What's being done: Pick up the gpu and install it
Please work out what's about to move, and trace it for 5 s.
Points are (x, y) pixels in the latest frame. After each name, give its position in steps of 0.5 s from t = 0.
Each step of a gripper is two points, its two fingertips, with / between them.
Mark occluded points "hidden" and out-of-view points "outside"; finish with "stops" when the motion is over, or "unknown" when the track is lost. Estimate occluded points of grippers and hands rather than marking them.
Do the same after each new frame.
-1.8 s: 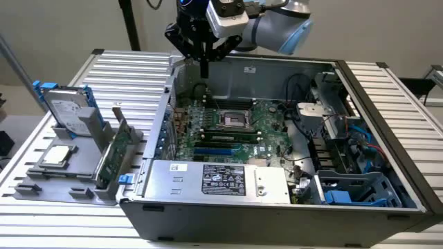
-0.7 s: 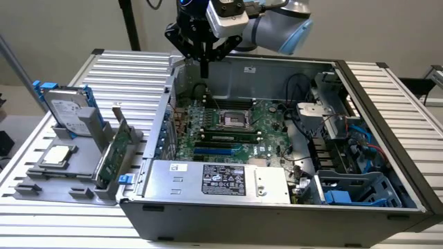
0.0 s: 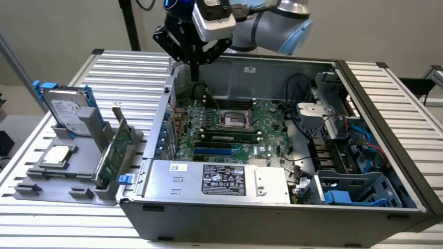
gripper: (197, 79)/(196, 79) (184, 83)/(184, 83) (172, 85)/(171, 85) (160, 89)/(159, 89) (147, 92)/(147, 92) (136, 95)/(135, 95) (124, 99)/(124, 99) (113, 102)/(112, 102) (101, 105)/(101, 105) (88, 111)/(88, 111) (88, 111)/(88, 111)

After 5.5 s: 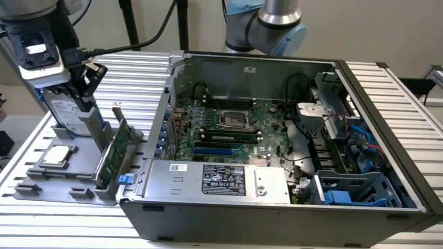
gripper: (88, 111)/(88, 111) (88, 111)/(88, 111) (93, 111)/(83, 111) (97, 111)/(78, 110) (99, 114)/(79, 112) (100, 119)/(79, 118) (101, 124)/(80, 123) (104, 129)/(84, 128) (107, 134)/(87, 132) (108, 138)/(89, 136) (111, 142)/(91, 140)

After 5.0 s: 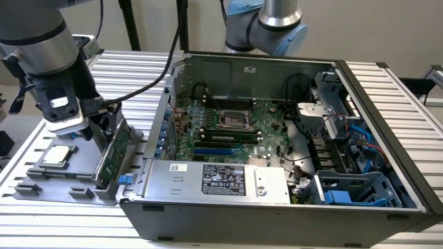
gripper: (111, 142)/(91, 140) (113, 145)/(94, 143) (114, 148)/(96, 146) (116, 150)/(98, 148) (117, 153)/(99, 151) (118, 154)/(101, 152) (119, 155)/(102, 153) (119, 155)/(101, 153) (117, 155)/(104, 153) stops

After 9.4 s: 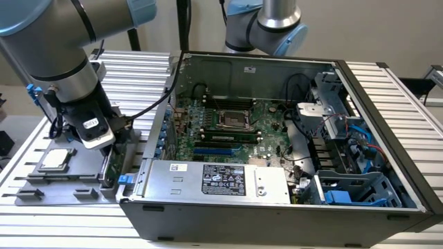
green graphics card: (113, 153) (111, 150) (109, 146) (107, 143) (103, 136) (102, 129) (103, 121) (104, 113) (111, 106) (120, 98) (129, 91)
gripper: (118, 153)/(110, 154) (117, 150)/(109, 150) (114, 144)/(106, 145) (111, 137)/(102, 138) (108, 130)/(99, 130) (105, 122)/(96, 122) (105, 113)/(96, 113) (110, 103)/(100, 104) (118, 93)/(108, 94) (128, 83)/(117, 83) (139, 75)/(128, 76)

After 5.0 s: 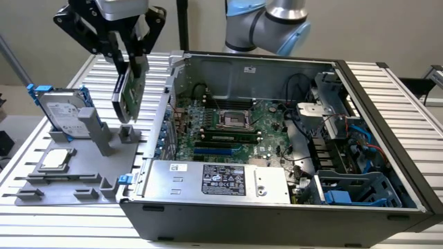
green graphics card: (129, 91) (143, 88) (156, 88) (171, 90) (185, 92) (200, 94) (215, 97) (231, 99) (246, 101) (254, 103) (257, 103)
gripper: (139, 75)/(128, 76) (152, 73)/(141, 73) (166, 73)/(155, 73) (181, 73)/(169, 73) (195, 73)/(184, 73) (209, 76)/(198, 76) (223, 80)/(213, 80) (237, 84)/(227, 84) (249, 87)/(239, 87) (256, 90)/(246, 90) (258, 90)/(249, 90)

